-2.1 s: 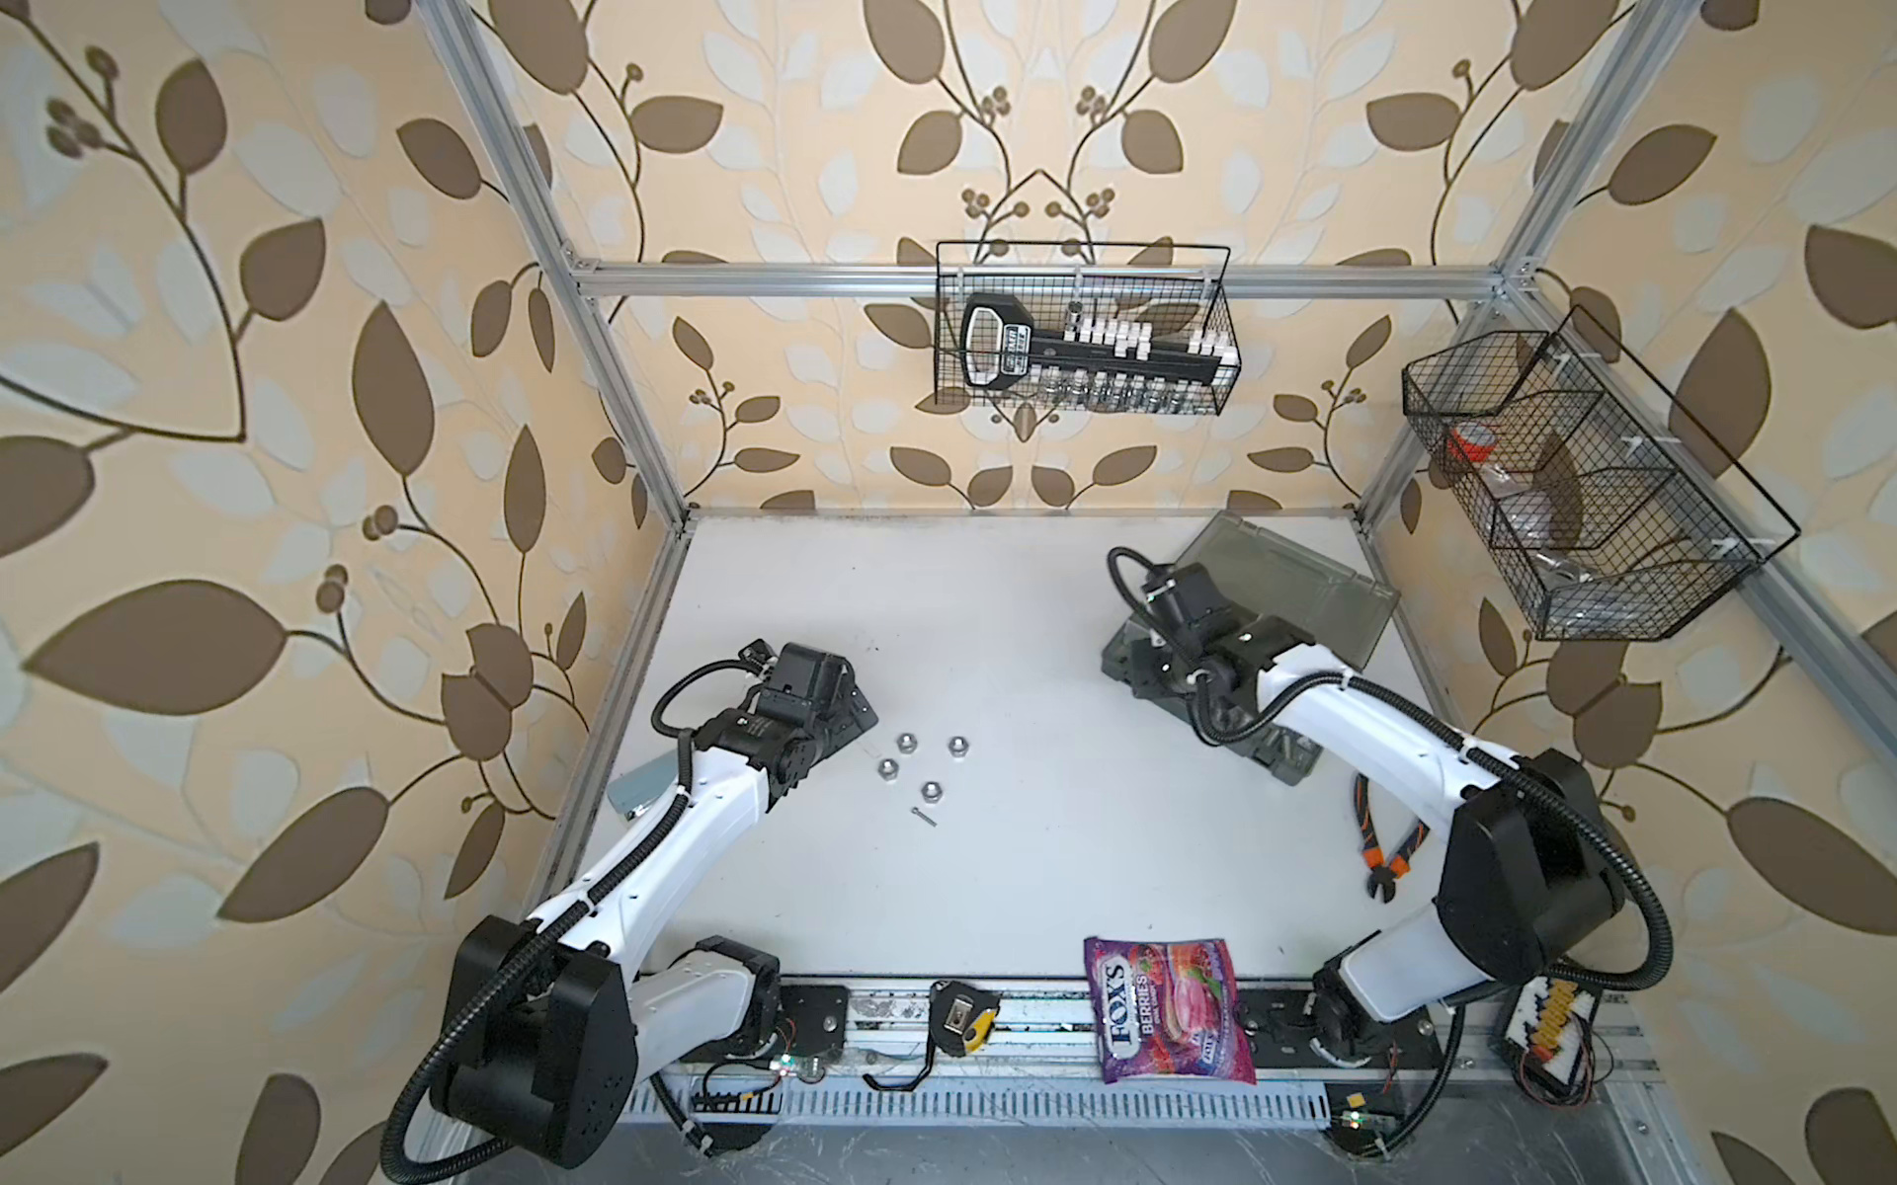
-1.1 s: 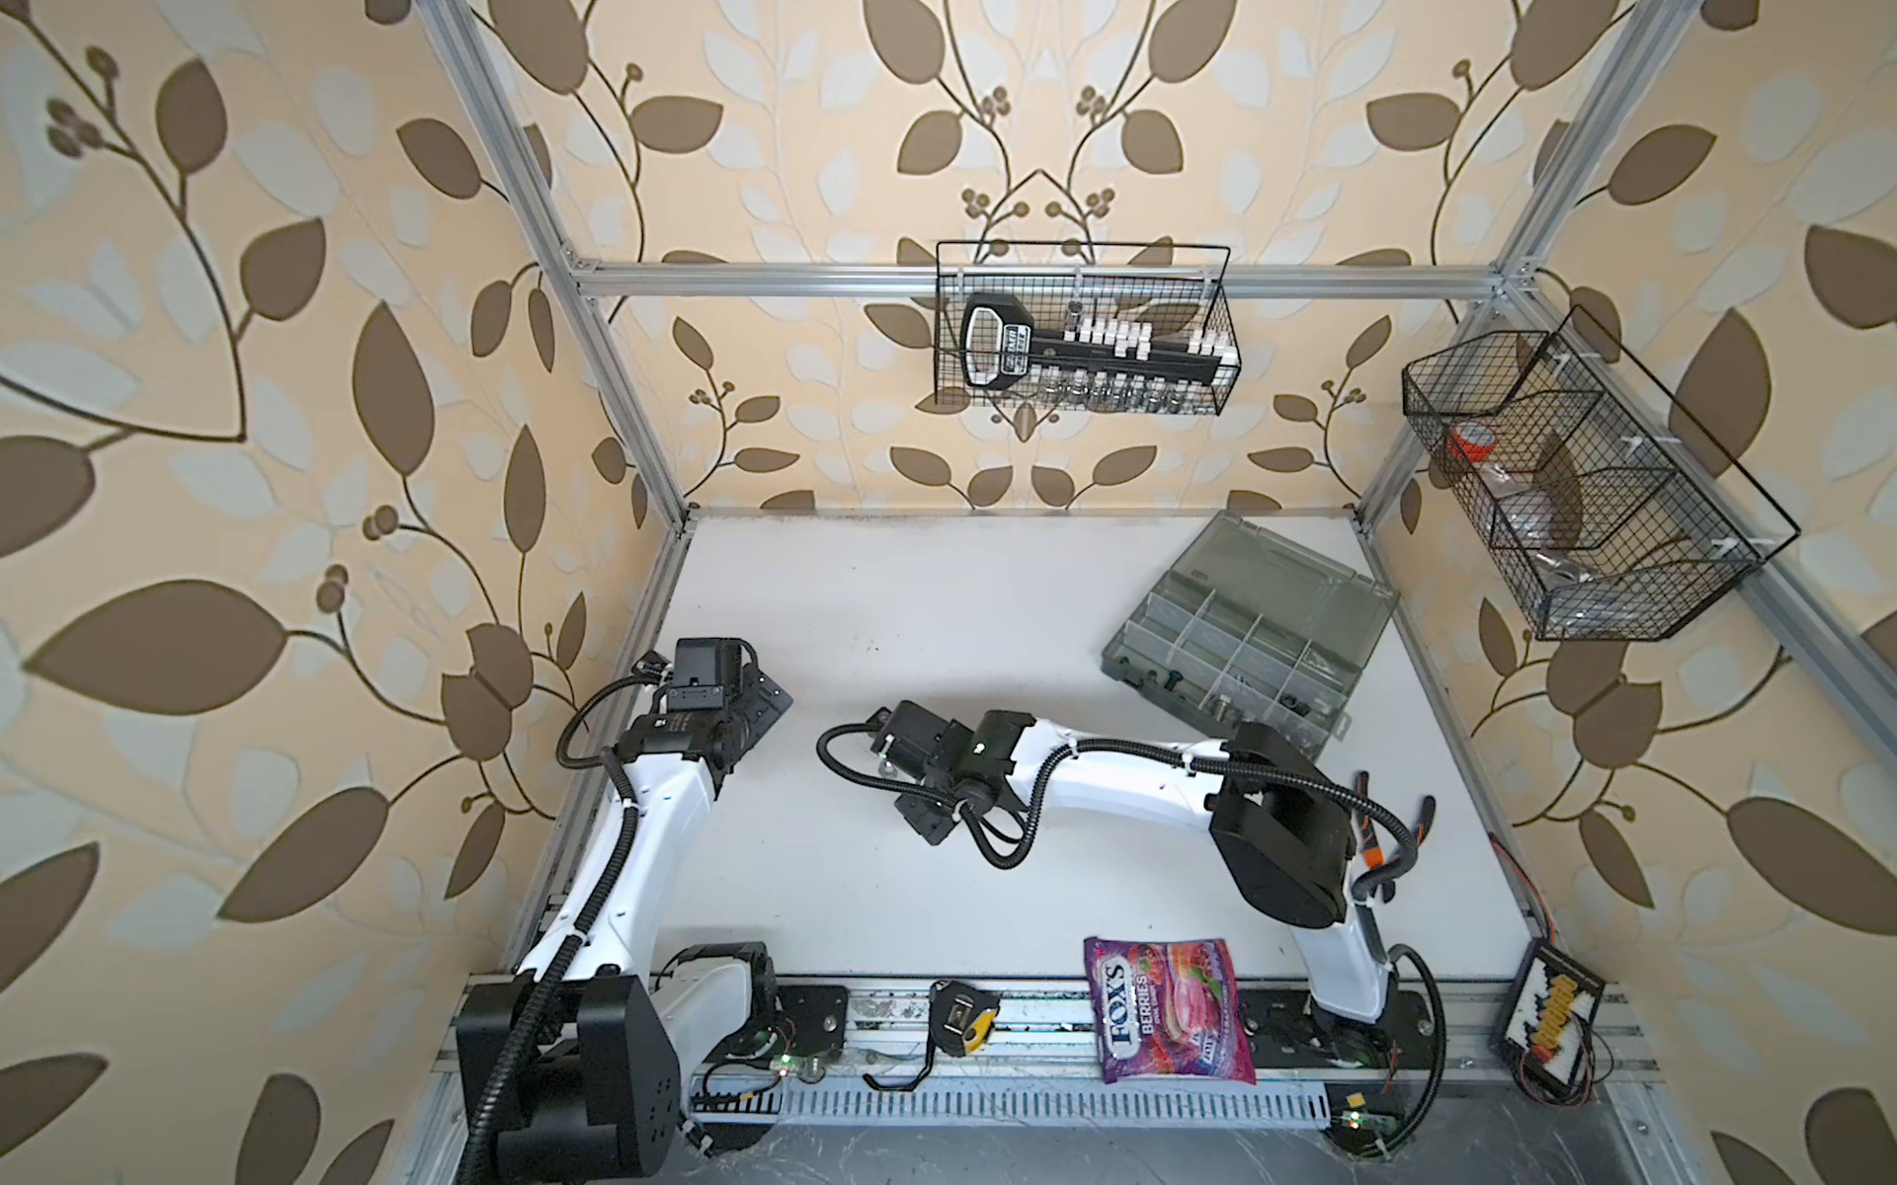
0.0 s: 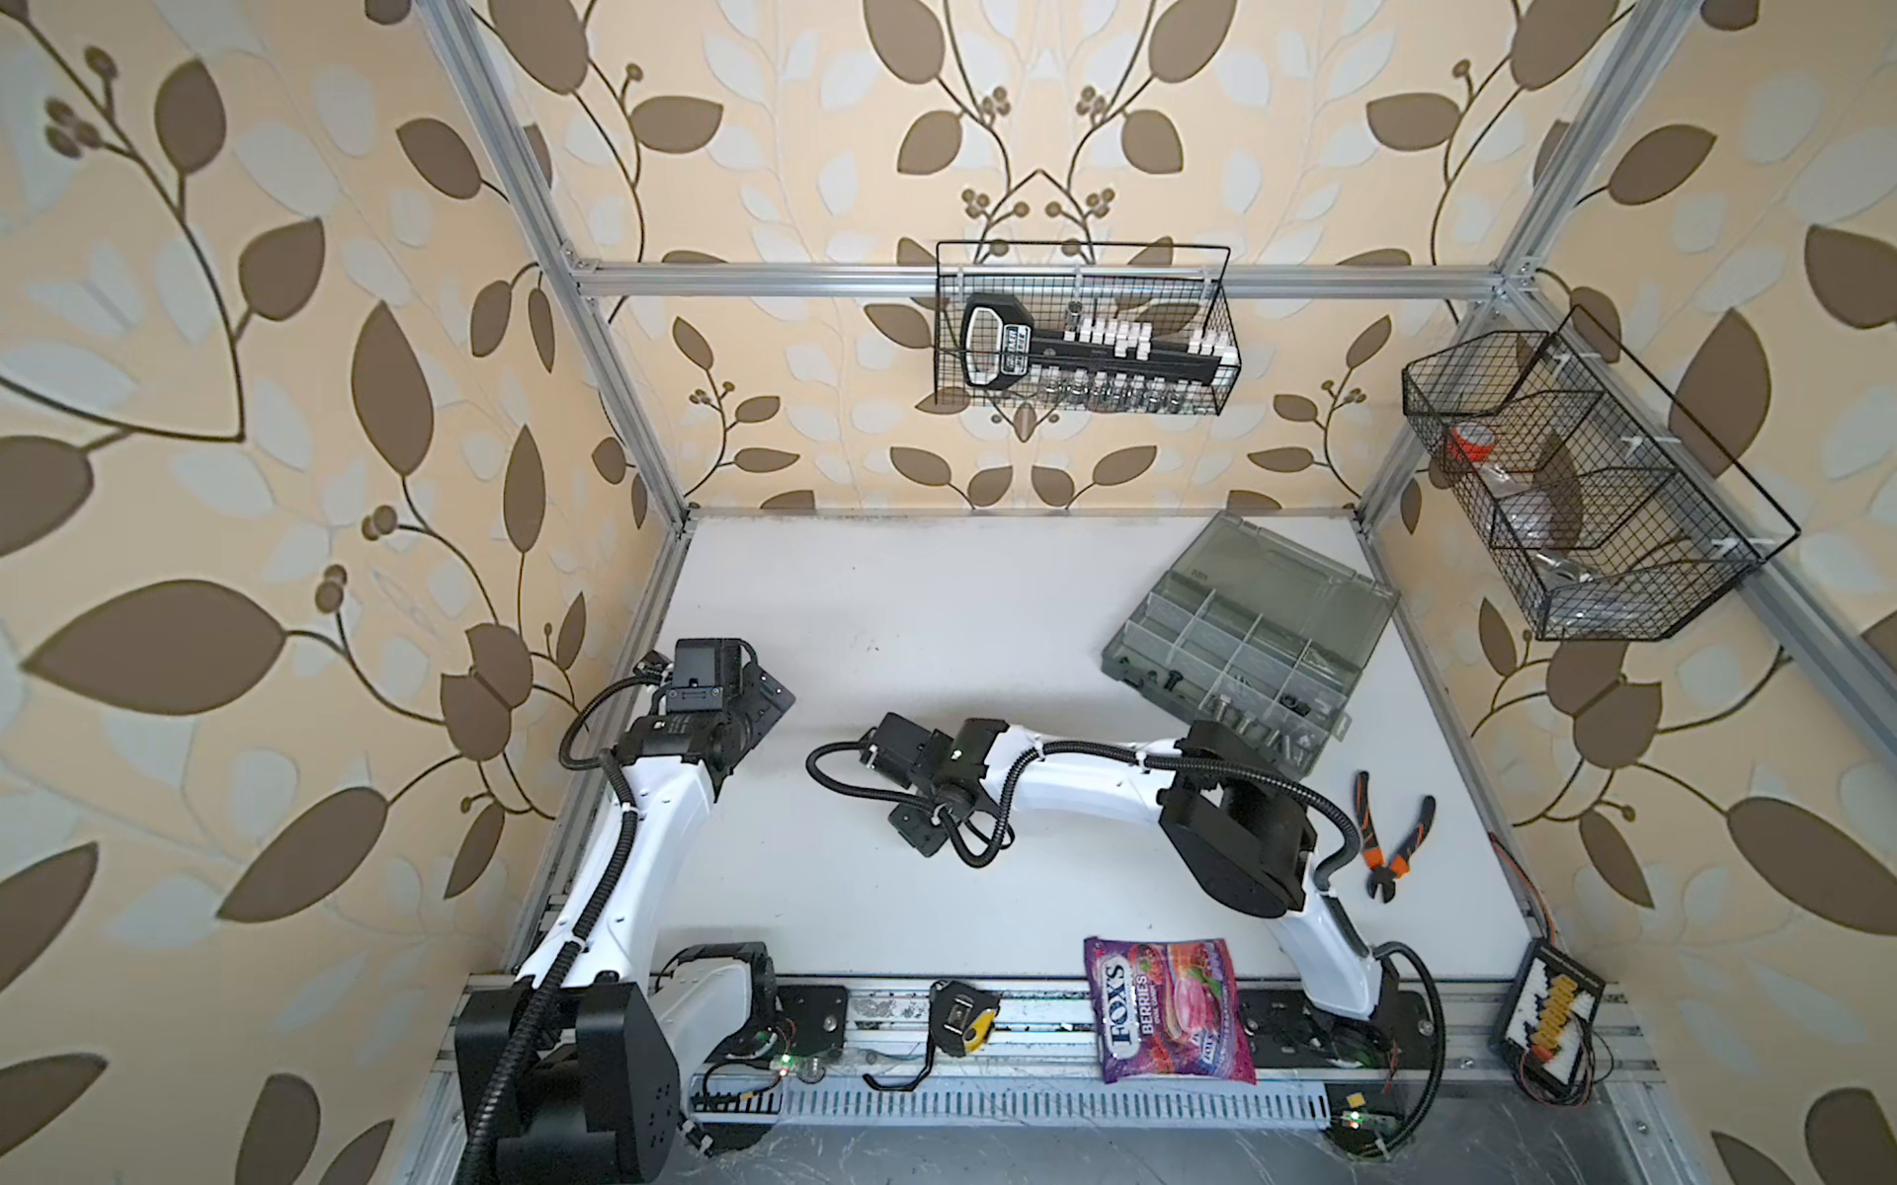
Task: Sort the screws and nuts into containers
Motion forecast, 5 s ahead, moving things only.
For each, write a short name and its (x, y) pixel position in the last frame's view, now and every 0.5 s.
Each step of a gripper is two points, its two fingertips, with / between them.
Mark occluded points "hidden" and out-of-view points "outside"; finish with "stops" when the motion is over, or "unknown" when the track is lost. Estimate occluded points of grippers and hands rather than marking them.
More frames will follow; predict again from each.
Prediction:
robot's left gripper: (712, 754)/(767, 694) (713, 753)/(768, 693) (718, 751)/(773, 691) (727, 747)/(781, 687) (745, 736)/(798, 680) (794, 734)/(853, 689) (828, 736)/(890, 699) stops
robot's right gripper: (921, 824)/(927, 818) (922, 824)/(924, 822) (955, 833)/(957, 831) (996, 807)/(998, 806) (1011, 778)/(1013, 777) (1105, 705)/(1108, 704) (1259, 662)/(1261, 662) (1266, 670)/(1269, 670) (1254, 670)/(1271, 674) (1218, 641)/(1242, 645) (1025, 726)/(1078, 712)

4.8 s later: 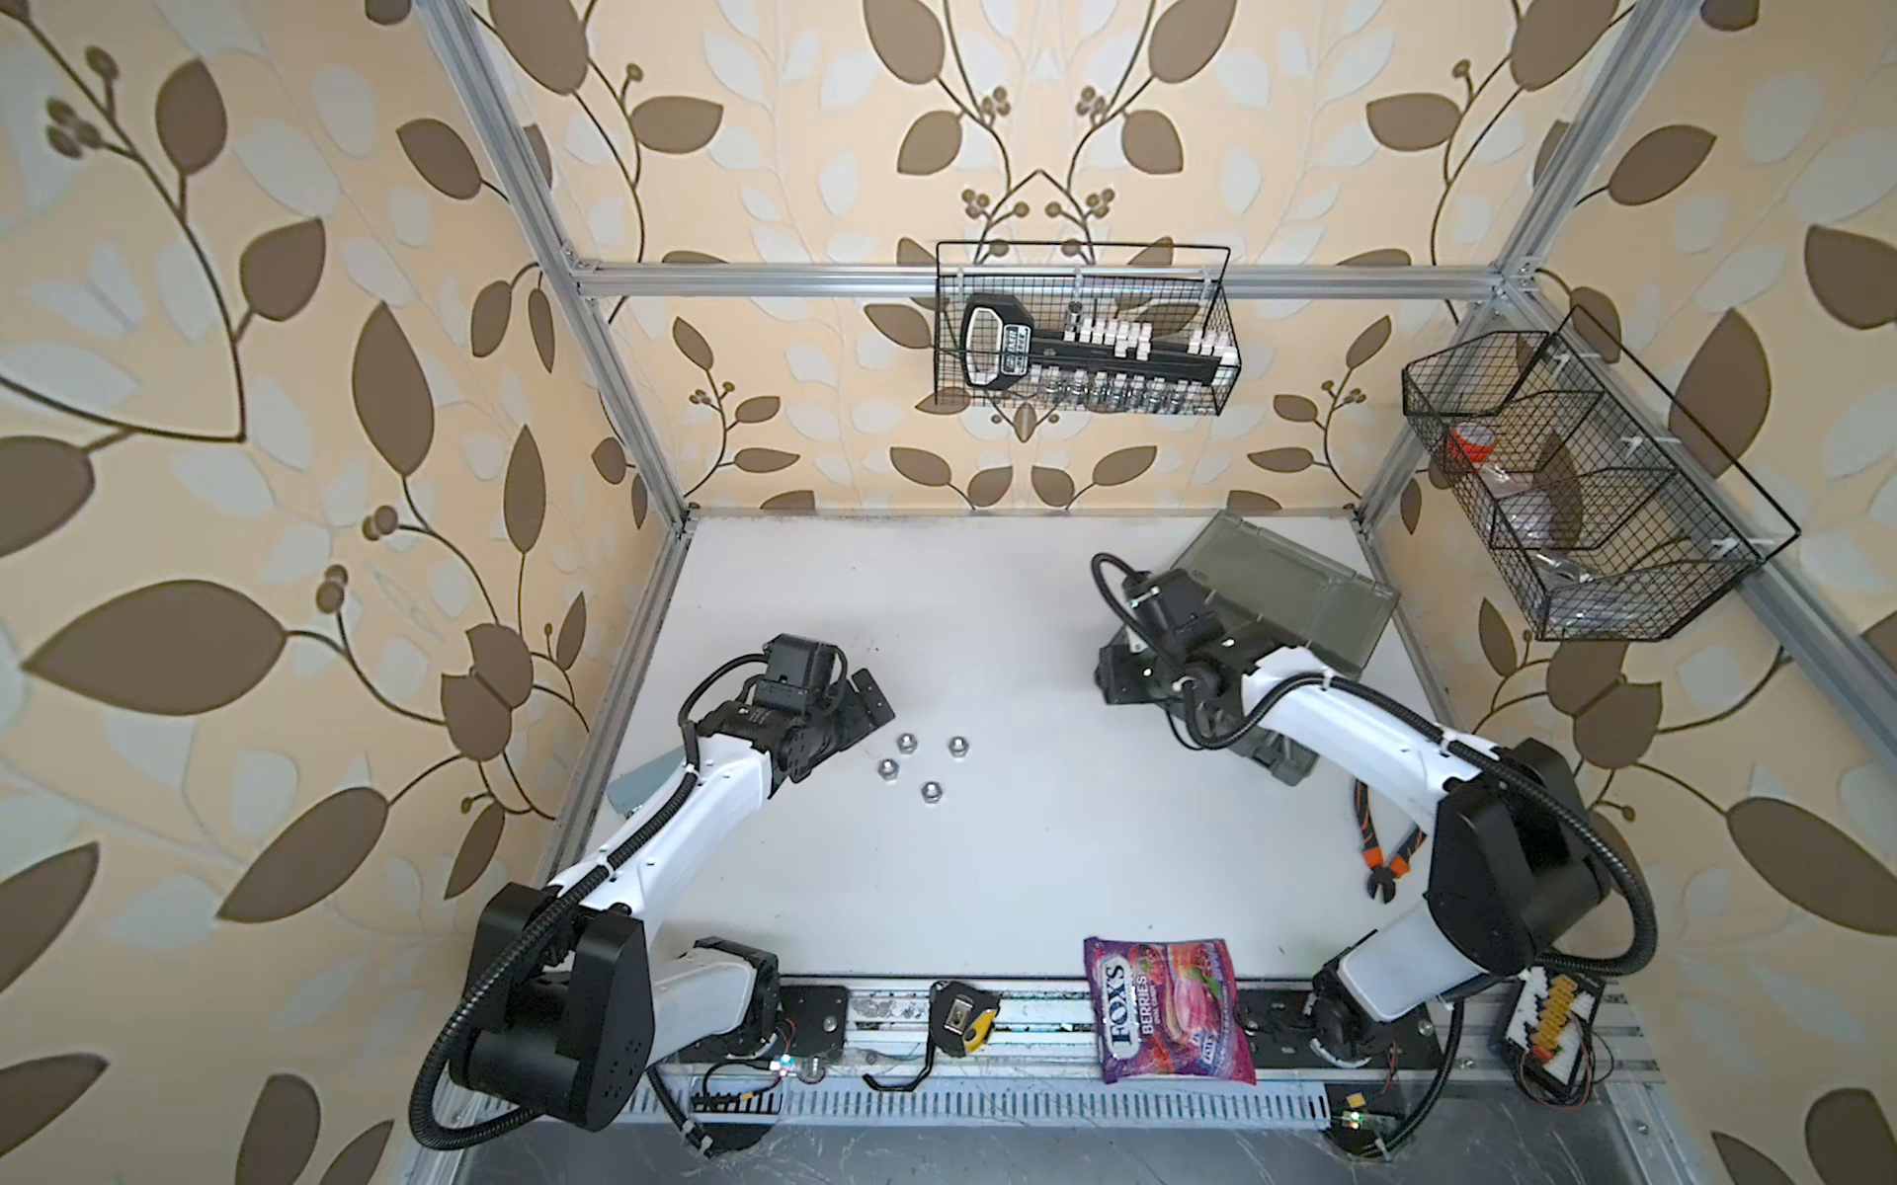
robot's right gripper: (1098, 677)/(1138, 675) (956, 750)/(1005, 726) (946, 749)/(982, 730) (948, 750)/(971, 737) (953, 748)/(966, 740) (987, 715)/(1001, 708) (1140, 638)/(1156, 638) (1209, 626)/(1224, 627) (1206, 647)/(1220, 649) (1197, 641)/(1229, 643) (1136, 624)/(1172, 623)

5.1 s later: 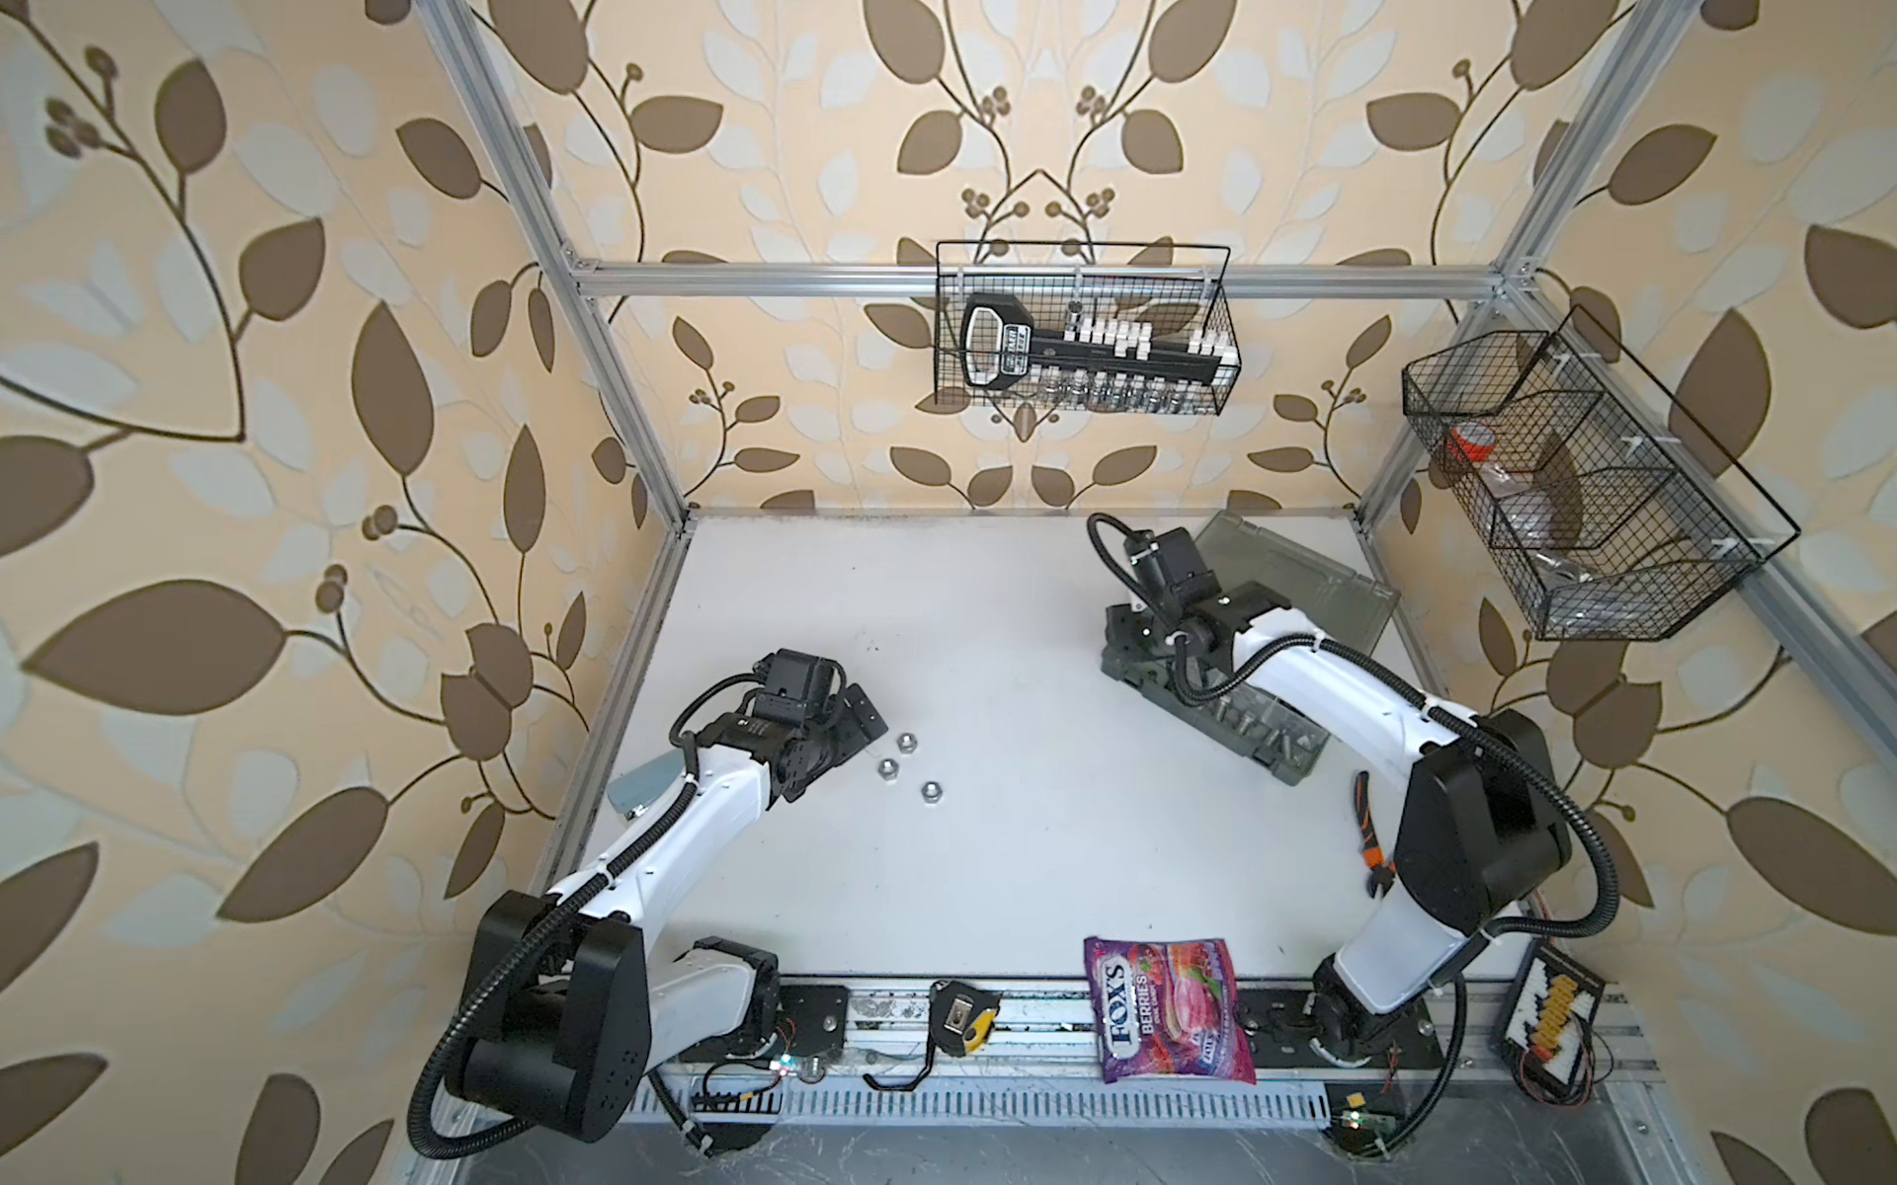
robot's right gripper: (1108, 635)/(1143, 632) (983, 697)/(1015, 684) (931, 721)/(961, 705) (897, 736)/(922, 721) (895, 747)/(919, 732) (899, 747)/(917, 735) (901, 746)/(913, 736) (908, 745)/(921, 736) (965, 743)/(977, 735) (1018, 696)/(1032, 690) (1144, 640)/(1160, 639)

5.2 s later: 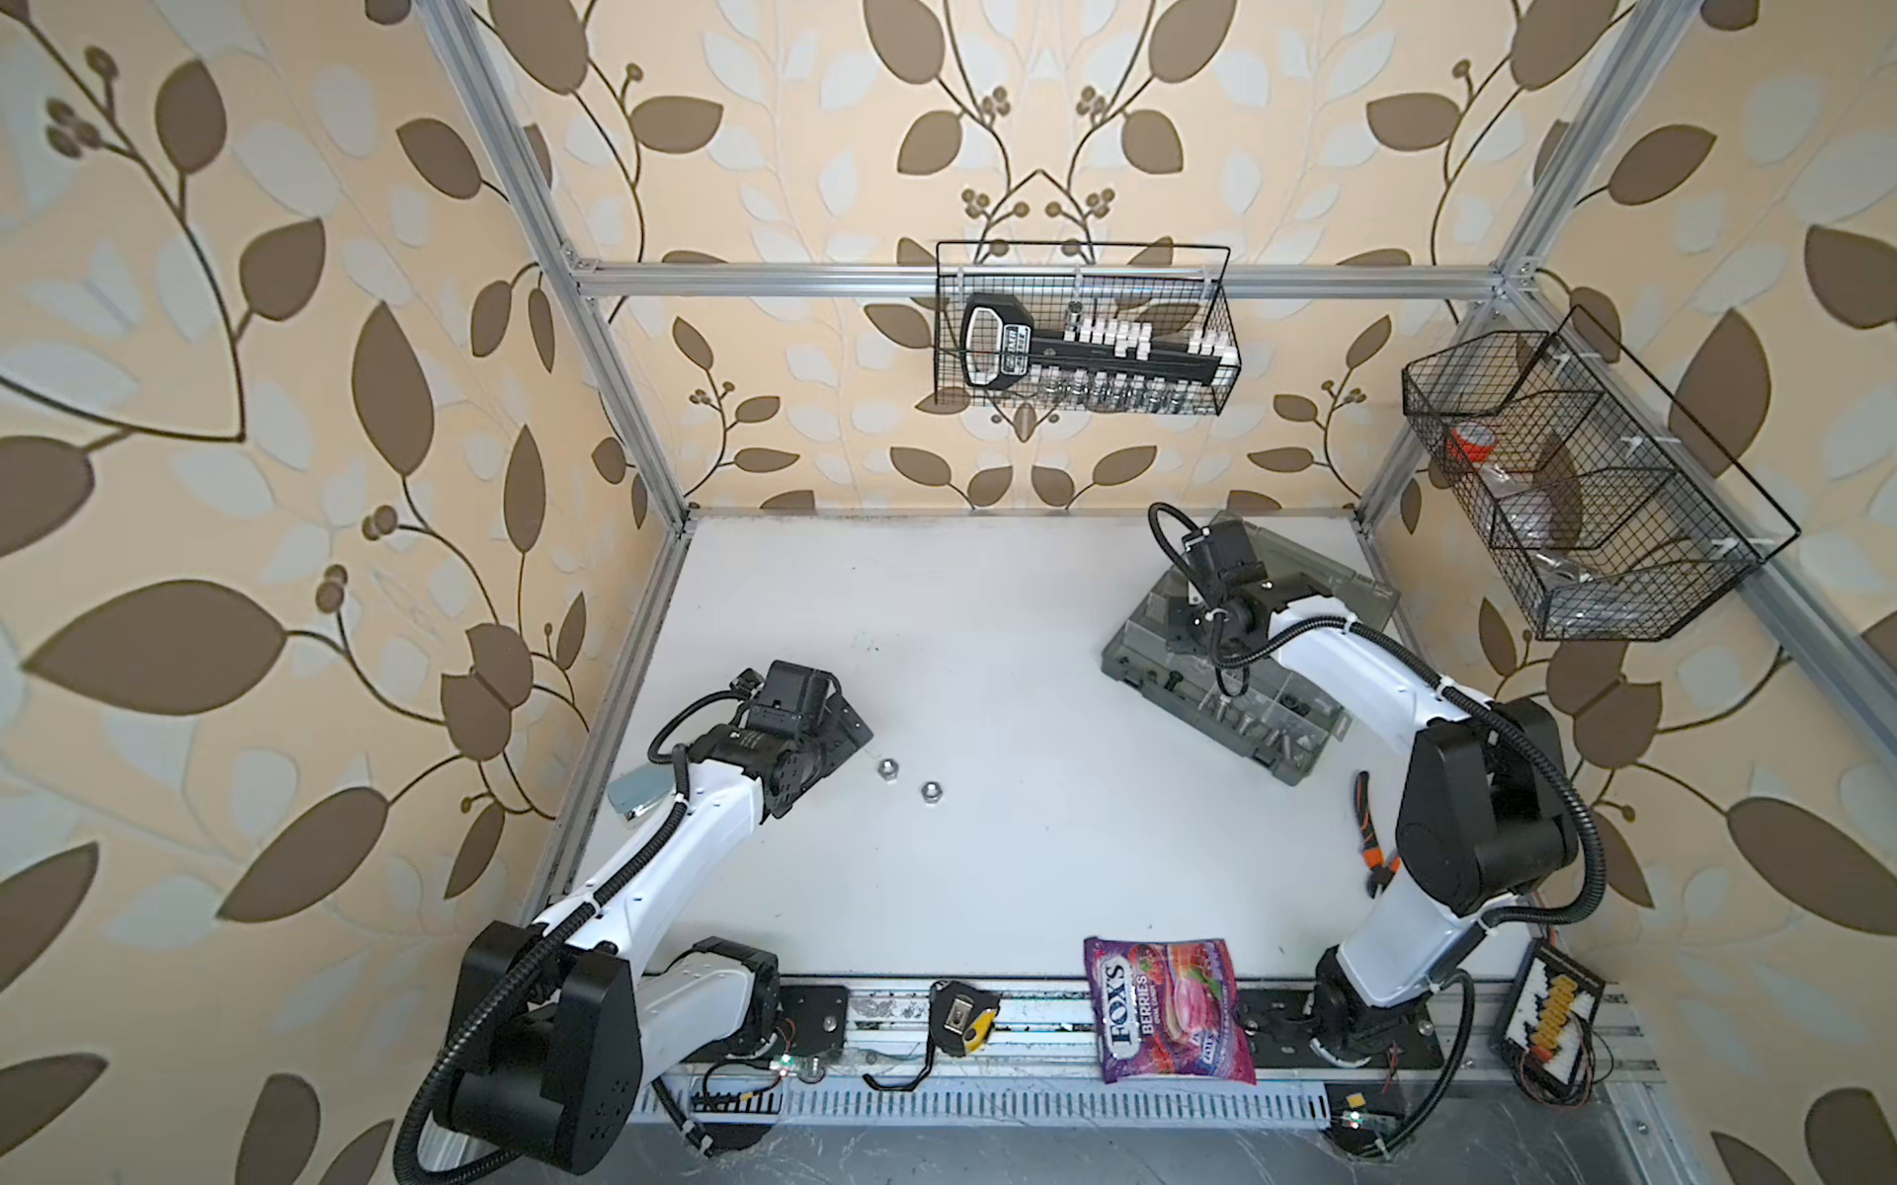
robot's right gripper: (1178, 632)/(1195, 633) (1200, 639)/(1216, 640) (1205, 646)/(1220, 648) (1199, 650)/(1223, 652) (1205, 624)/(1232, 627) (1103, 668)/(1139, 663) (977, 762)/(1023, 738) (931, 783)/(970, 757) (912, 800)/(944, 775) stops

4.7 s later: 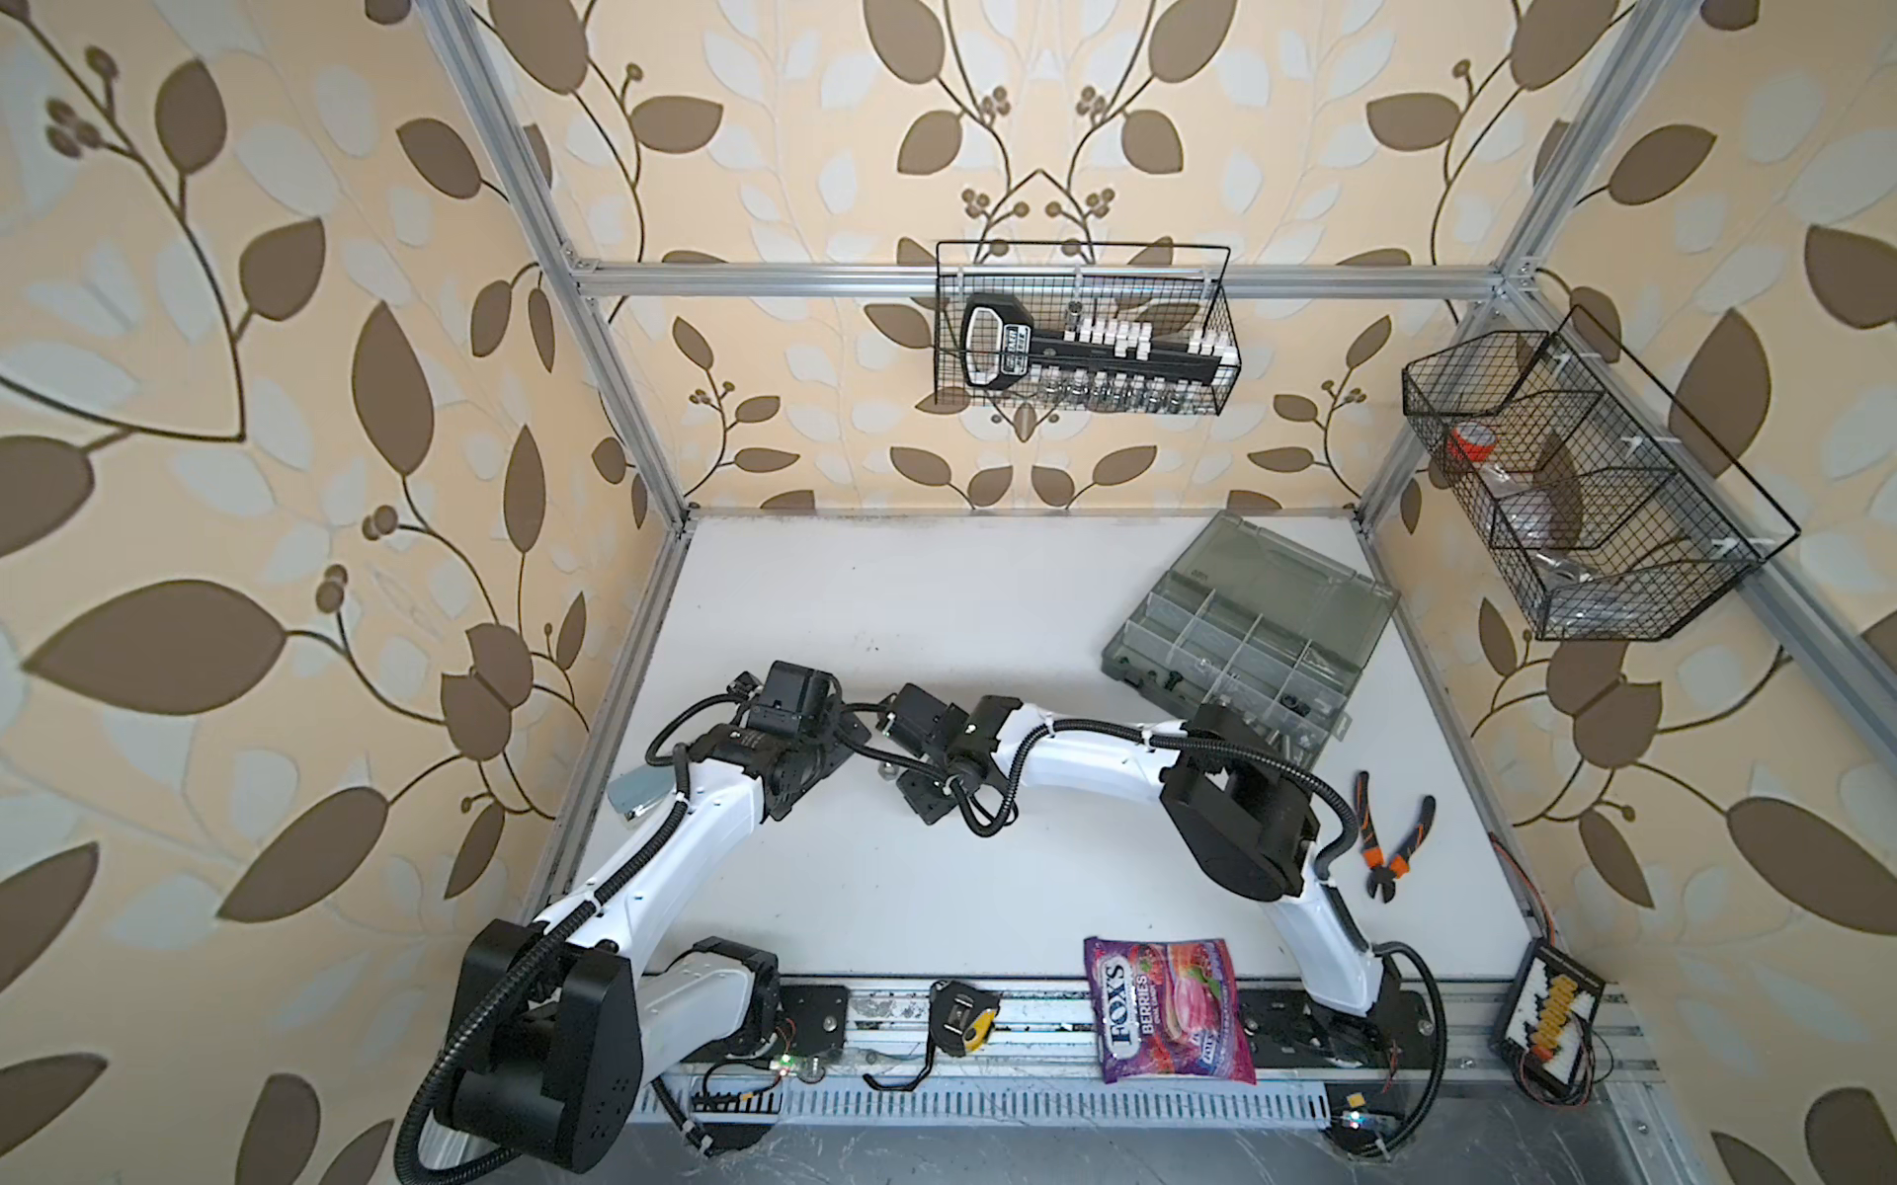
robot's right gripper: (917, 801)/(939, 783) (920, 800)/(939, 785) (929, 794)/(943, 783) (964, 770)/(978, 761) (1020, 726)/(1035, 720) (1117, 655)/(1133, 653) (1196, 631)/(1212, 633) (1200, 635)/(1216, 636) (1195, 630)/(1213, 632) (1192, 629)/(1214, 630) (1145, 626)/(1172, 625)

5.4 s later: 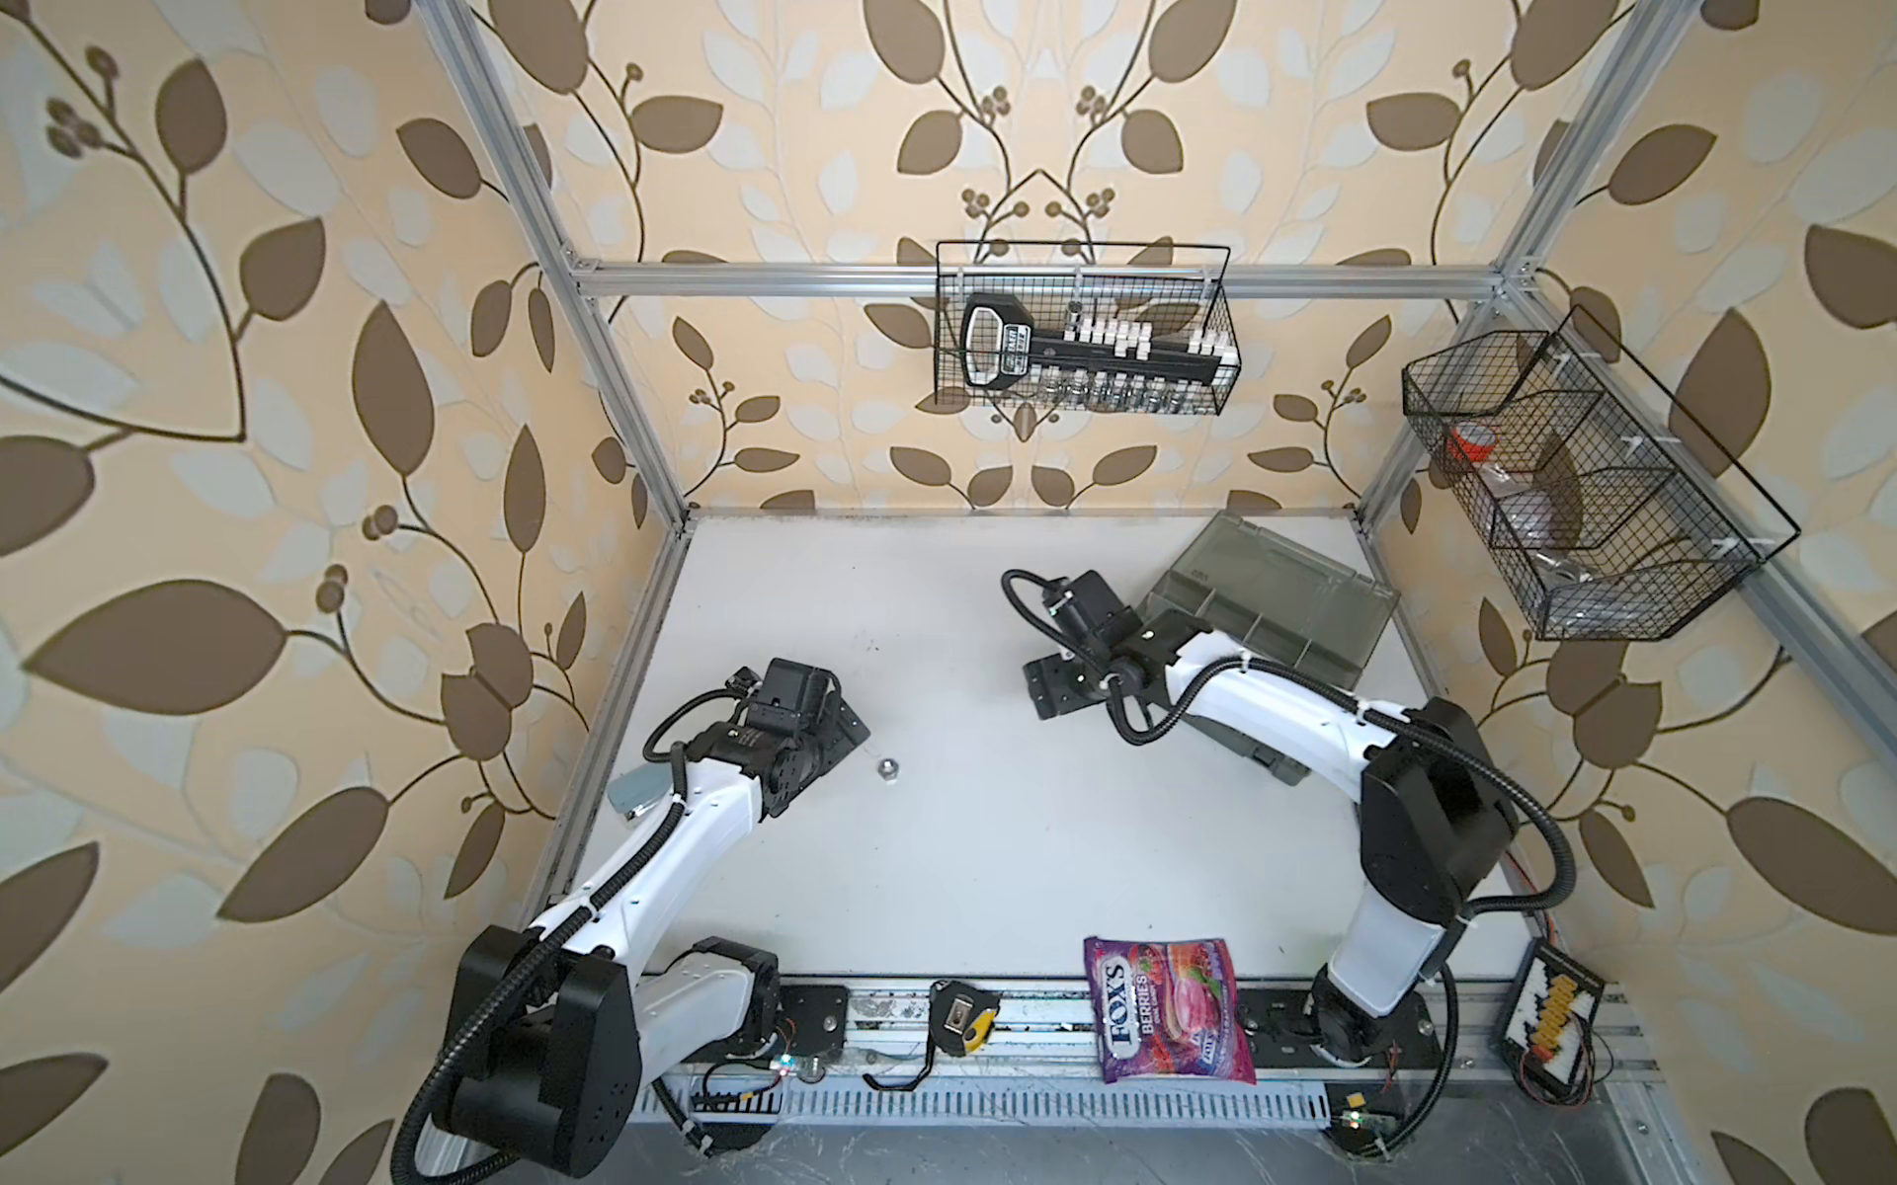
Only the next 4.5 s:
robot's left gripper: (788, 776)/(848, 725) (750, 770)/(810, 713) (678, 793)/(732, 720) (646, 810)/(702, 732) (646, 811)/(701, 733) (647, 811)/(703, 733) (648, 810)/(704, 733) (651, 810)/(707, 732) (658, 801)/(714, 725) (672, 791)/(730, 719)
robot's right gripper: (1033, 692)/(1092, 674) (930, 741)/(992, 703) (886, 763)/(933, 725) (873, 777)/(910, 744) (873, 782)/(901, 757) (876, 777)/(894, 760) (878, 778)/(894, 762) (881, 778)/(893, 766) (898, 787)/(910, 774) (943, 785)/(956, 774)

